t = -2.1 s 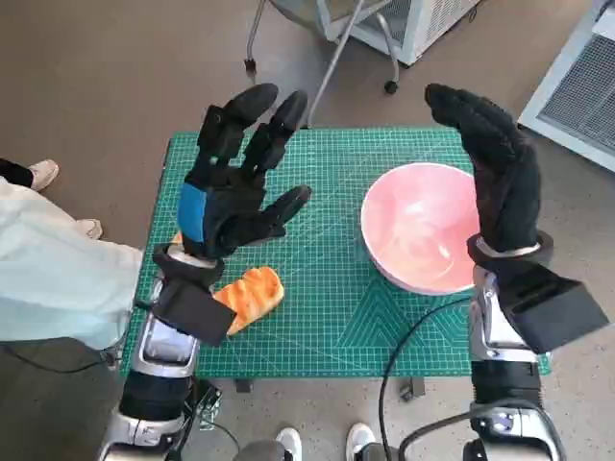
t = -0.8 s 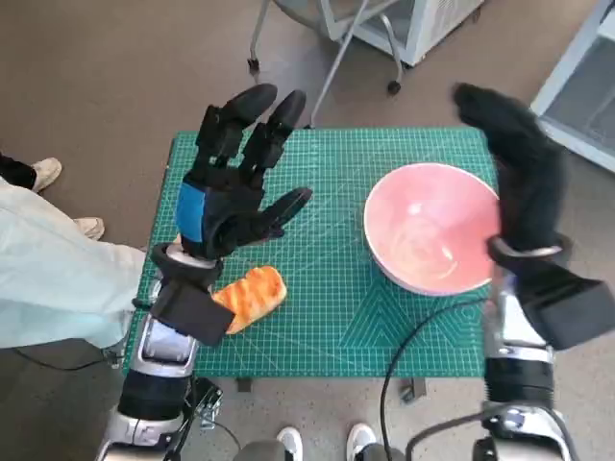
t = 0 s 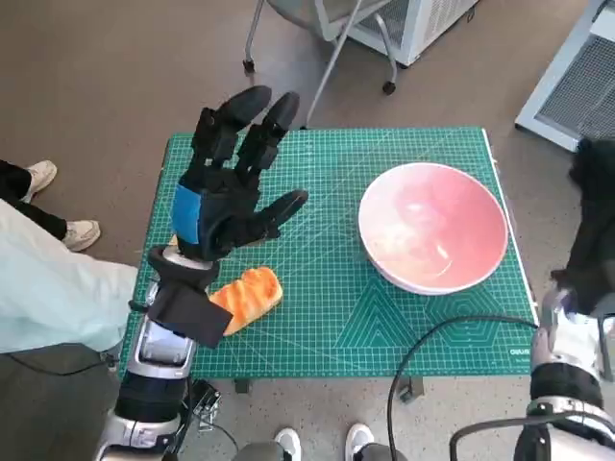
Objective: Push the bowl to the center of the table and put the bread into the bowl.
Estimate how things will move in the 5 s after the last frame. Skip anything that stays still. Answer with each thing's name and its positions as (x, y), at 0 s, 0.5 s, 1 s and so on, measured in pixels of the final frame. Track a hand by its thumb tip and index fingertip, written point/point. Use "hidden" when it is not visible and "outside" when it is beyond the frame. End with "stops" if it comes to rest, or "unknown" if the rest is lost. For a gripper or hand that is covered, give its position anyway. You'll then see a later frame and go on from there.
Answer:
pink bowl: (435, 229) (435, 229) (435, 229) (405, 229) (370, 225) (354, 221) stops
hand on the left: (307, 194)/(295, 95) (307, 196)/(296, 96) (299, 199)/(285, 99) (287, 199)/(272, 101) (275, 202)/(256, 107) (268, 206)/(248, 111) (244, 237)/(230, 135) (220, 267)/(211, 159) (213, 294)/(228, 199) (210, 319)/(253, 243) (222, 321)/(262, 257)
hand on the right: (613, 178)/(596, 141) (603, 196)/(563, 179) (555, 200)/(517, 187) (529, 181)/(488, 171) (505, 166)/(460, 153) (492, 154)/(447, 142) (524, 126)/(474, 98) (557, 98)/(500, 55) (538, 115)/(471, 60) (506, 143)/(428, 76) (502, 150)/(422, 81)

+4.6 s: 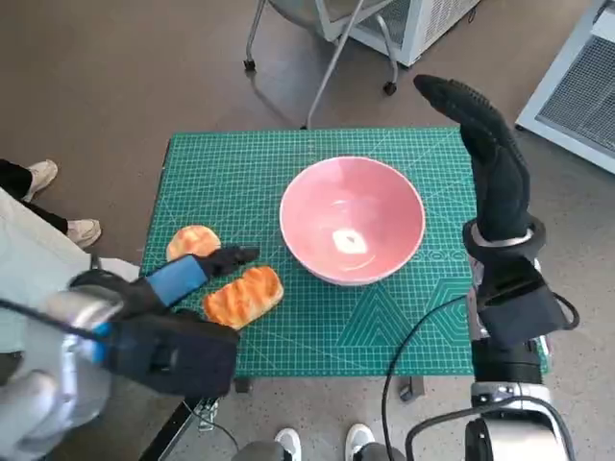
long ridged bread loaf: (243, 300) (243, 298) (245, 291) (243, 293) (225, 273) (234, 215) (278, 163) (354, 181) (365, 202) (344, 221) (350, 217)
hand on the left: (209, 325)/(258, 252) (226, 320)/(264, 258) (239, 313)/(269, 257) (239, 315)/(273, 267) (219, 295)/(259, 248) (235, 244)/(267, 183) (291, 200)/(313, 129) (361, 219)/(400, 162) (368, 231)/(409, 187) (354, 232)/(393, 190) (326, 235)/(386, 170)
hand on the right: (500, 149)/(419, 80) (503, 151)/(423, 81) (506, 153)/(427, 82) (510, 154)/(431, 81) (509, 155)/(432, 83) (513, 156)/(437, 83) (522, 156)/(445, 81) (526, 158)/(448, 83) (531, 164)/(453, 90) stops

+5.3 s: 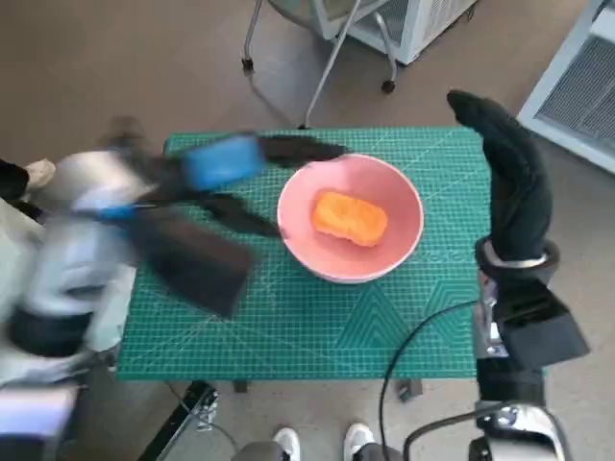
round bread bun: hidden (196, 250) (196, 250) (196, 250) (196, 250) (196, 250) (196, 259) (206, 231) (238, 176) (270, 121) (303, 152)
hand on the left: (282, 233)/(347, 151) (178, 254)/(222, 159) (162, 265)/(204, 176) (170, 270)/(206, 197) (177, 271)/(214, 211) (186, 273)/(223, 227) (190, 274)/(222, 245) (192, 250)/(229, 211) (225, 200)/(263, 156) (258, 151)/(298, 100) (291, 169)/(334, 121)
hand on the right: (529, 168)/(452, 95) (529, 170)/(450, 97) (529, 163)/(449, 91) (528, 161)/(447, 88) (531, 161)/(449, 88) (536, 161)/(452, 87) (536, 161)/(452, 87) (535, 159)/(452, 85) (537, 162)/(454, 88) (540, 166)/(457, 91) (545, 169)/(464, 94)

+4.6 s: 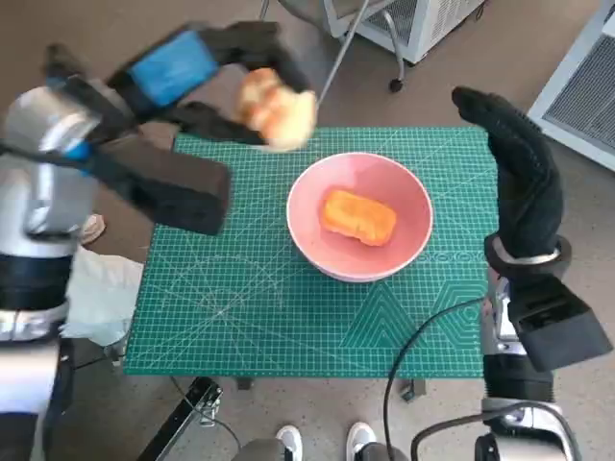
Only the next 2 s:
round bread bun: (277, 109) (309, 163) (341, 217) (349, 244) (338, 244)
hand on the left: (264, 141)/(305, 89) (298, 176)/(342, 129) (332, 210)/(379, 168) (335, 222)/(390, 171) (337, 206)/(391, 141)
hand on the right: (540, 166)/(457, 91) (546, 170)/(465, 94) (551, 174)/(473, 97) (554, 173)/(476, 96) (561, 164)/(481, 86)

